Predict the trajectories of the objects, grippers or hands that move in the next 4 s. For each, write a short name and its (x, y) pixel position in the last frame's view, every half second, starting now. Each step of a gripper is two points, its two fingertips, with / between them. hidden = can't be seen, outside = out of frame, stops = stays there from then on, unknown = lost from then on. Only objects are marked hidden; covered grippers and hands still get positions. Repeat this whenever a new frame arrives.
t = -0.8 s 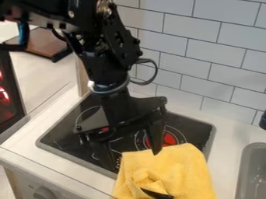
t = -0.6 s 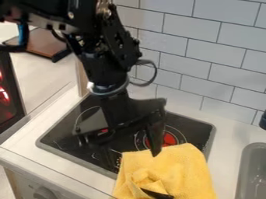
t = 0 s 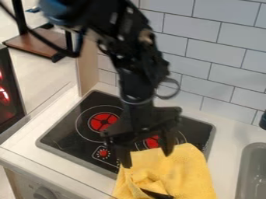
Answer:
yellow cloth: (165, 179) (166, 183) (171, 181) (180, 167) (171, 143) (139, 124) (127, 121) (122, 120) (119, 120)
black robot gripper: (128, 167)/(168, 156) (137, 175)/(175, 167) (147, 174)/(182, 170) (156, 159)/(188, 155) (147, 137)/(175, 130) (116, 124)/(142, 113) (103, 118)/(128, 105) (97, 113)/(121, 98) (94, 110)/(117, 94)

